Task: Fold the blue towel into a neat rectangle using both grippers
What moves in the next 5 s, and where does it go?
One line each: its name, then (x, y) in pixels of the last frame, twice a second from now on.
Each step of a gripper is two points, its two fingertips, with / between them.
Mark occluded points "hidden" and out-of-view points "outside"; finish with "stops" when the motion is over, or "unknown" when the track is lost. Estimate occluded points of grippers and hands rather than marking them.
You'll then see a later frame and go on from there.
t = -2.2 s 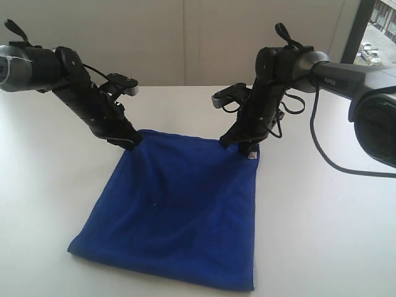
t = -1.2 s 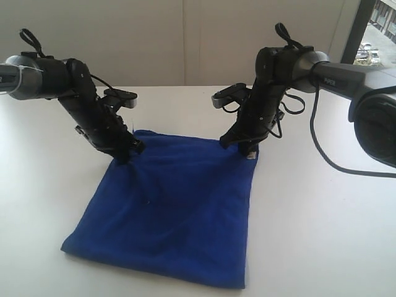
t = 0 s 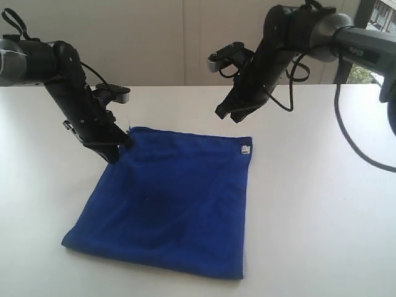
blue towel: (169, 204) (171, 205) (188, 216) (210, 232) (212, 233) (214, 234) stops
robot's left gripper: (118, 159)/(120, 159) (101, 151)/(103, 151) (105, 202)/(107, 202) (140, 219)/(142, 219) (153, 192)/(155, 192) (148, 201)/(153, 200) (138, 199)/(152, 198) (139, 203)/(153, 201) (139, 204)/(153, 201) (146, 200)/(160, 197) (147, 200)/(159, 197)
robot's right gripper: (234, 117)/(234, 117) (198, 229)/(198, 229) (230, 252)/(230, 252) (272, 270)/(272, 270) (239, 221)/(239, 221) (259, 167)/(259, 167) (244, 194)/(244, 194) stops

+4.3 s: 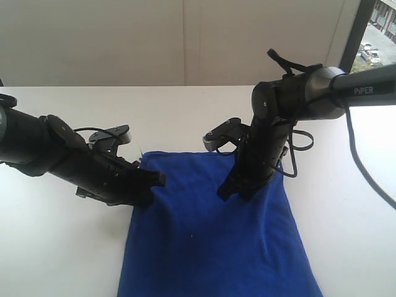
robot's left gripper: (144, 202)/(158, 199) (147, 201)/(160, 197) (152, 198)/(154, 197) (150, 198)/(153, 198) (150, 200)/(152, 199) (148, 197)/(150, 197) (142, 197)/(144, 196) (137, 203)/(139, 203) (131, 203)/(142, 201) (128, 171)/(141, 170) (160, 225)/(162, 226)

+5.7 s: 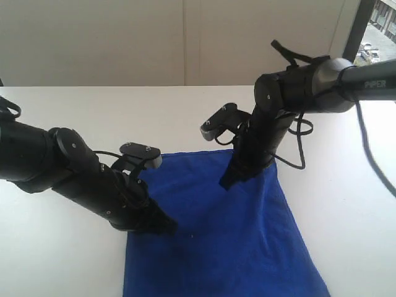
robot's left gripper: (163, 235)/(165, 235) (161, 164)/(163, 164) (150, 167)/(152, 167) (148, 165)/(150, 166) (164, 142)/(166, 143) (142, 209)/(144, 210) (139, 197)/(141, 198) (142, 171)/(143, 172) (131, 253)/(131, 255) (117, 274)/(118, 278) (126, 263)/outside
robot's right gripper: (241, 182)/(241, 182) (269, 214)/(269, 214) (278, 229)/(278, 229) (280, 219)/(280, 219) (260, 168)/(260, 168) (259, 193)/(259, 193) (274, 201)/(274, 201) (281, 144)/(281, 144) (301, 214)/(301, 214) (313, 262)/(314, 260) outside/(310, 260)

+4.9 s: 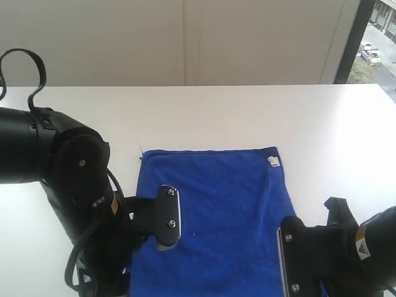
blue towel: (218, 231) (218, 231) (218, 231) (218, 231) (217, 232) (215, 235) (214, 236) (212, 236) (208, 229) (207, 221) (207, 212)
robot's left gripper: (123, 266)/outside (133, 280)/outside (141, 285)/outside (140, 277)/outside (138, 285)/outside outside outside outside (139, 277)/(138, 288) (145, 262)/(144, 273) (139, 229)/(139, 239)
robot's right gripper: outside/(314, 260) outside/(308, 264) outside/(303, 264) outside/(310, 279) outside/(307, 287) outside outside (313, 289)/(313, 287) (305, 272)/(305, 270) (295, 231)/(295, 229) (288, 205)/(289, 204)

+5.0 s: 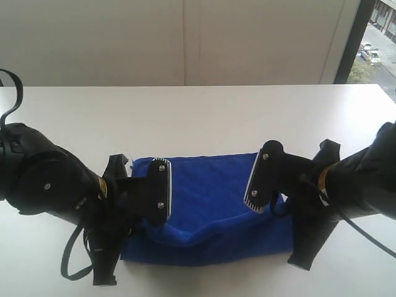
blue towel: (207, 212) (209, 202) (209, 195) (205, 190) (201, 185) (200, 184) (200, 182) stops
robot's left gripper: (139, 229)/(139, 239) (153, 184)/(155, 192) (152, 165)/(155, 173) (157, 155)/(160, 162) (150, 158)/(153, 164) (148, 155)/(151, 161) (149, 160)/(152, 165) (141, 145)/(157, 169) (140, 142)/(156, 166) (139, 150)/(140, 151) (153, 176)/(155, 177)
robot's right gripper: (288, 205)/(289, 204) (274, 181)/(274, 180) (275, 166)/(275, 165) (271, 162)/(272, 161) (267, 163)/(267, 162) (264, 170)/(265, 169) (259, 158)/(260, 157) (258, 164)/(268, 147) (253, 142)/(271, 115) (266, 136)/(266, 136) (232, 163)/(232, 163)

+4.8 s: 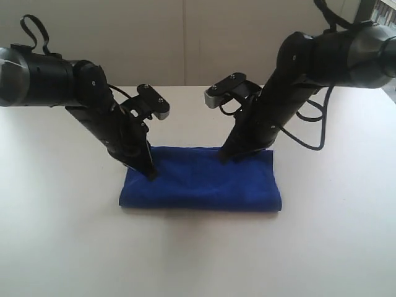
blue towel: (201, 179) (200, 182) (190, 190) (187, 191) (185, 189) (184, 189) (185, 187) stops
robot's left gripper: (149, 164)/(151, 166) (150, 196)/(151, 197) (135, 211)/(136, 212) (149, 173)/(150, 174) (130, 166)/(131, 167) (126, 148)/(127, 149) (119, 199)/(121, 201) (119, 200)/(120, 201) (117, 188)/(118, 189) (113, 168)/(114, 170) (71, 108)/(73, 109)
robot's right gripper: (233, 156)/(233, 156) (234, 187)/(234, 187) (261, 216)/(261, 215) (236, 175)/(236, 175) (241, 200)/(241, 200) (237, 142)/(237, 142) (244, 168)/(244, 168) (243, 159)/(243, 159) (247, 167)/(247, 167) (251, 131)/(251, 130) (283, 80)/(283, 79)

